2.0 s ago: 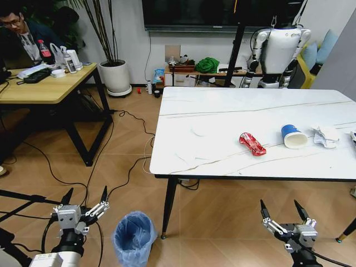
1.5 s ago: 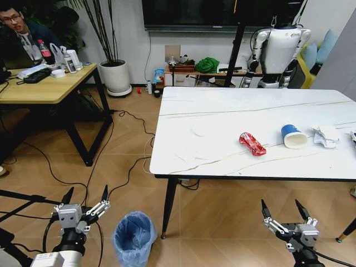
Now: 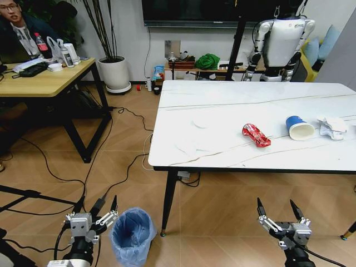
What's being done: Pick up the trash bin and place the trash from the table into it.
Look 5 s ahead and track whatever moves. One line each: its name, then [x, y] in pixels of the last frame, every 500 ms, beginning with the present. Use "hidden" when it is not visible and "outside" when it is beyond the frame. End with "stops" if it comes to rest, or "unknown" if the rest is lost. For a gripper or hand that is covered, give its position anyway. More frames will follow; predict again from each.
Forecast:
trash bin with blue liner: [132, 236] [132, 235] [132, 234] [131, 233] [131, 231] [130, 230] [129, 228] [128, 227] [127, 225] [126, 224] [125, 222]
crushed red soda can: [256, 135] [258, 131] [260, 126] [263, 122] [265, 117] [267, 112] [270, 106] [271, 102] [274, 96] [277, 89] [280, 83]
robot's left gripper: [98, 202] [100, 204] [100, 204] [100, 205] [99, 206] [100, 207] stops

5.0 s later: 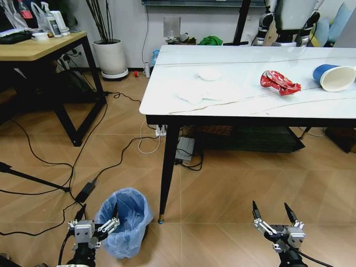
trash bin with blue liner: [125, 222] [123, 220] [123, 220] [123, 220] [123, 221] [123, 221] [127, 224] [131, 227] [135, 230] [148, 226] [161, 225]
robot's left gripper: [100, 209] [98, 212] [90, 222] [90, 213] [95, 215] [100, 218] [101, 219] [101, 221] [108, 220] [119, 210] [136, 210]
robot's right gripper: [271, 208] [267, 209] [239, 221] [238, 225] [240, 224] [241, 223] [241, 222] [243, 221] [248, 221] [251, 219] [251, 219]

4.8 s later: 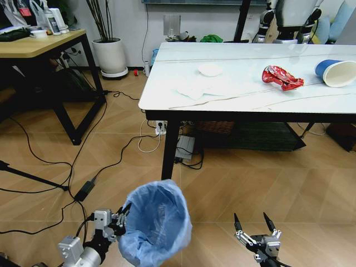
trash bin with blue liner: [156, 224] [169, 228] [171, 229] [170, 230] [171, 232] [176, 237] stops
crushed red soda can: [283, 78] [283, 78] [283, 78] [283, 78] [283, 78] [284, 81] [290, 89] [303, 95] [311, 99] [307, 98] [292, 95]
robot's left gripper: [126, 208] [139, 212] [141, 211] [142, 211] [141, 212] [149, 223] [148, 221] stops

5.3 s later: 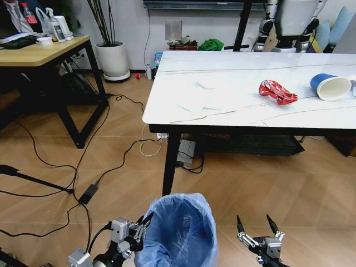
crushed red soda can: [278, 92] [277, 93] [275, 99] [272, 105] [269, 111] [267, 116] [264, 121] [262, 126] [260, 130] [258, 135] [257, 137]

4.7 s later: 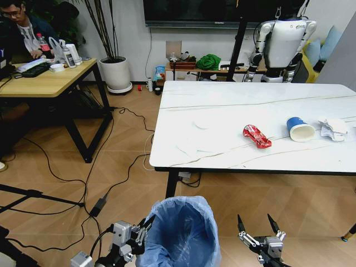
trash bin with blue liner: [180, 236] [178, 236] [176, 236] [176, 236] [177, 237] [175, 237] [172, 236] [170, 235] [169, 235] [169, 235] [172, 235]
robot's left gripper: [149, 221] [148, 219] [147, 219] [142, 218] [146, 224] [145, 228] [138, 230] [135, 229] [134, 229] [134, 229] [139, 228]
robot's right gripper: [255, 220] [255, 220] [255, 220] [255, 220] [289, 191] [298, 149] [275, 145] [271, 138] [267, 144] [263, 145] [271, 142]

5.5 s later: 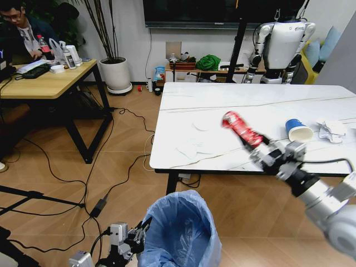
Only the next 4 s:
trash bin with blue liner: [180, 233] [182, 231] [184, 229] [186, 231] [187, 233] [185, 232] [184, 231] stops
crushed red soda can: [242, 129] [218, 163] [194, 196] [190, 224] [190, 245] [188, 246] [186, 245] stops
robot's left gripper: [147, 223] [147, 221] [149, 218] [153, 220] [155, 223] [152, 223] [150, 222] stops
robot's right gripper: [249, 141] [210, 186] [204, 207] [208, 212] [236, 160] [216, 148] [207, 148] [201, 148] [198, 149]

